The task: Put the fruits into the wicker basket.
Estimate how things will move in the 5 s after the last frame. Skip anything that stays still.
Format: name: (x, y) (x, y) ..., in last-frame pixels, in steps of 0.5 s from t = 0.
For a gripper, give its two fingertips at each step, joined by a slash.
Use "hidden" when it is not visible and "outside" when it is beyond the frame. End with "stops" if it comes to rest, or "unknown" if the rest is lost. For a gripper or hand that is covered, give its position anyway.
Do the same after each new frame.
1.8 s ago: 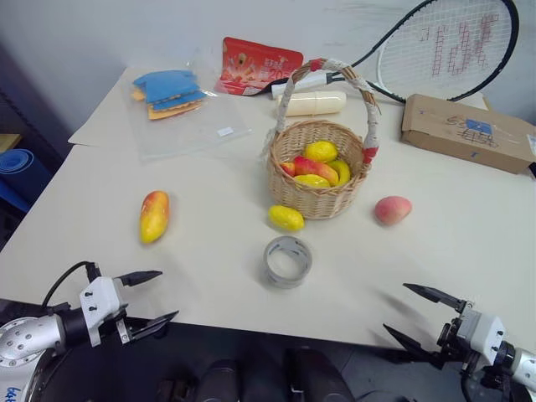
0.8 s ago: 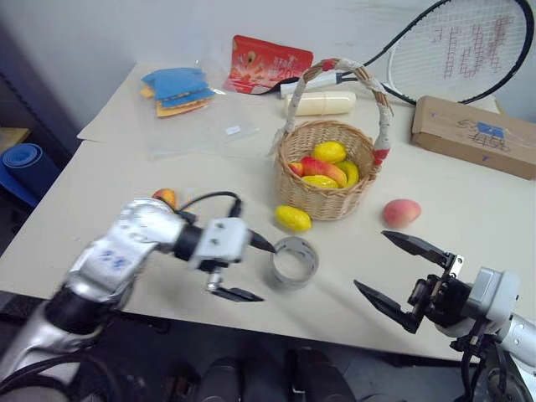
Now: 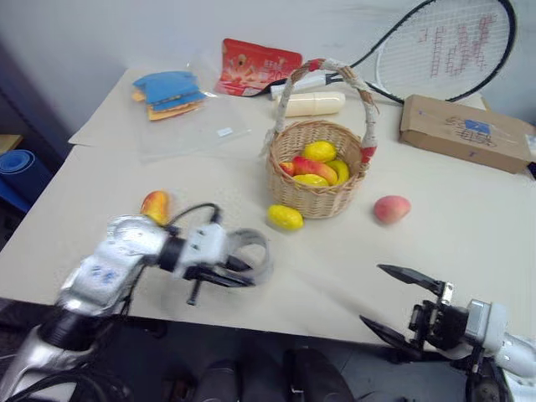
roll of clear tape: (247, 257) (28, 245) (42, 246) (56, 246) (61, 245) (60, 246) (52, 249) (59, 245) stops
red and yellow mango: (154, 216) (157, 214) (159, 212) (160, 211) (187, 187) (270, 152) (309, 151) (315, 160) (317, 159) stops
yellow lemon: (286, 217) (289, 218) (291, 217) (293, 217) (296, 217) (296, 216) (291, 215) (297, 216) (302, 219) (307, 203) (324, 159)
pink peach: (392, 209) (395, 212) (399, 212) (402, 212) (406, 213) (406, 212) (399, 210) (404, 212) stops
wicker basket: (319, 156) (323, 157) (326, 155) (329, 154) (332, 155) (331, 154) (325, 153) (331, 154) stops
left gripper: (253, 269)/(255, 284) (55, 240)/(59, 242) (101, 221)/(106, 221) (147, 203)/(152, 201) (191, 179)/(200, 188) (274, 144)/(283, 162) (282, 128)/(290, 160) (254, 178)/(258, 211) (289, 200)/(291, 225) (302, 193)/(302, 214) (316, 150)/(324, 169)
right gripper: (377, 265)/(359, 315) (337, 274)/(330, 335) (336, 251)/(325, 309) (336, 227)/(319, 282) (345, 217)/(322, 268) (362, 217)/(332, 262) (369, 223)/(334, 266) (376, 223)/(338, 264) (378, 214)/(338, 256) (379, 207)/(338, 249) (401, 199)/(354, 235)

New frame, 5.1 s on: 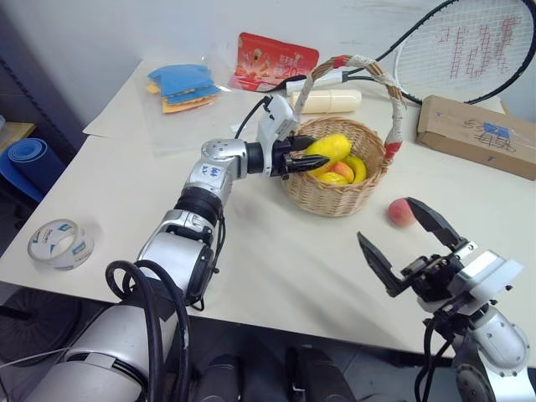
roll of clear tape: (60, 245) (54, 251) (53, 252) (51, 253) (49, 252) (49, 252) (50, 250) (45, 254) (53, 248) (52, 250) (49, 254)
red and yellow mango: (318, 159) (311, 160) (310, 160) (311, 159) (310, 158) (310, 157) (312, 156) (305, 156) (312, 157) (403, 167) (477, 181)
yellow lemon: (327, 150) (326, 175) (326, 180) (326, 179) (327, 178) (327, 177) (329, 177) (324, 176) (332, 178) (413, 195) (476, 210)
pink peach: (405, 212) (398, 208) (396, 208) (398, 207) (378, 191) (352, 171) (333, 156) (323, 155) (330, 157) (437, 183) (525, 206)
wicker basket: (334, 153) (326, 153) (325, 152) (326, 151) (326, 150) (327, 149) (330, 149) (322, 148) (330, 150) (416, 167) (488, 185)
left gripper: (320, 141)/(330, 159) (260, 167)/(266, 204) (246, 194)/(253, 237) (253, 206)/(260, 250) (251, 204)/(260, 247) (246, 199)/(258, 240) (242, 196)/(256, 235) (234, 192)/(250, 231) (242, 192)/(257, 233) (262, 188)/(272, 230) (281, 189)/(286, 233)
right gripper: (406, 197)/(358, 232) (479, 260)/(426, 272) (444, 197)/(403, 211) (400, 193)/(378, 204) (372, 179)/(351, 189) (347, 156)/(324, 168) (338, 135)/(310, 155) (415, 162)/(388, 180) (356, 126)/(350, 133) outside outside

